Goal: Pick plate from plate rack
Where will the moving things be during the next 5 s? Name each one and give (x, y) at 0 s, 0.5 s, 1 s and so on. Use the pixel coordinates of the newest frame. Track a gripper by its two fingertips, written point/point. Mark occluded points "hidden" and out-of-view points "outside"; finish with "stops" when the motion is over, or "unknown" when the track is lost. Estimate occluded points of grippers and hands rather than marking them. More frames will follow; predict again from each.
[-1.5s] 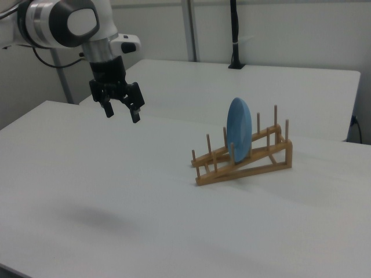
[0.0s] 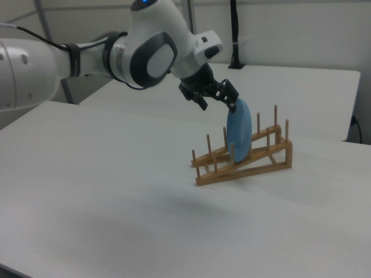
gripper: (235, 110)/(208, 108) (244, 122)/(231, 122) (252, 121)/(241, 121) (255, 113)/(241, 114) (259, 116)/(247, 117) (262, 121)/(252, 122) (262, 120)/(253, 121) (263, 119)/(253, 120) (263, 117)/(252, 118) (262, 118)/(251, 119) (261, 120)/(250, 121)

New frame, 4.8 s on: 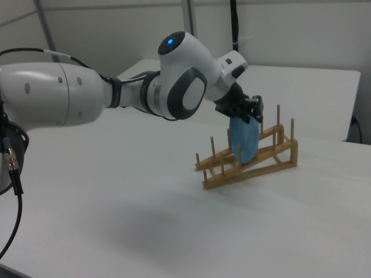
blue plate: (244, 131) (244, 131) (244, 131) (244, 131) (243, 129) (243, 127) (241, 122) (238, 115) (235, 103) (199, 124) (175, 150)
gripper: (262, 120)/(250, 121) (261, 124)/(251, 125) (259, 129)/(253, 129) (260, 127)/(253, 128) (259, 125)/(254, 126) (258, 123)/(256, 123) (258, 119)/(256, 119) (259, 107)/(257, 107) (254, 101)/(253, 101) (219, 121)/(217, 121) (186, 156)/(184, 156)

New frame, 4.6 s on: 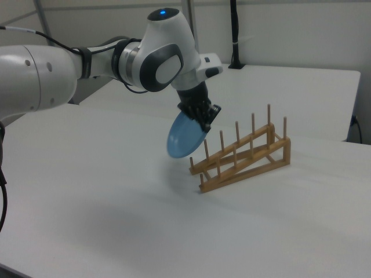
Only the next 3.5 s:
blue plate: (189, 131) (169, 158) (150, 185) (132, 210) (131, 214) (130, 218) stops
gripper: (210, 130)/(208, 129) (176, 166)/(174, 166) (167, 191)/(166, 191) (167, 200)/(166, 200) (167, 202)/(162, 202) (189, 174)/(161, 175) (175, 125)/(147, 126) (151, 111)/(126, 108)

